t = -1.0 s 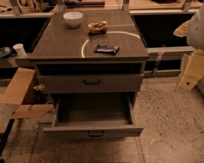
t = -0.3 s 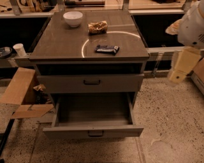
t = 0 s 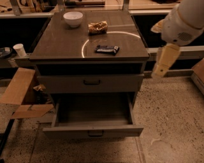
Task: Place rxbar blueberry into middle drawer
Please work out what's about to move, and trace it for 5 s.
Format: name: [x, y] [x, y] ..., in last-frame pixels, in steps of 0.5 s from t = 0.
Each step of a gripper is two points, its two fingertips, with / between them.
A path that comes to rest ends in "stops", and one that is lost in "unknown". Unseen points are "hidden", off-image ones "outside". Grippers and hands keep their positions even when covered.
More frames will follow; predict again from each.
robot gripper with yellow fingers: [156, 77]/[152, 30] [144, 71]/[143, 29] [142, 71]/[142, 29] [133, 64]/[138, 28] [123, 59]/[130, 28] [116, 55]/[123, 28] [111, 54]/[118, 29] [108, 56]/[114, 33] [105, 55]/[110, 39] [106, 53]/[109, 41] [106, 50]/[107, 43]

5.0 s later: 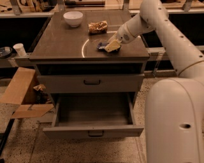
dark blue rxbar blueberry snack bar: [109, 47] [112, 46] [112, 51] [109, 55] [107, 61] [109, 80] [109, 92] [109, 101] [113, 106] [113, 109] [113, 111]
robot gripper with yellow fingers: [106, 50]/[107, 43] [109, 49]/[111, 41] [109, 53]/[112, 44] [107, 58]/[109, 49] [106, 65]/[107, 55] [107, 84]/[109, 74] [108, 96]/[110, 87] [108, 104]/[110, 95] [110, 110]/[113, 102] [111, 112]/[114, 105] [111, 113]/[113, 107]

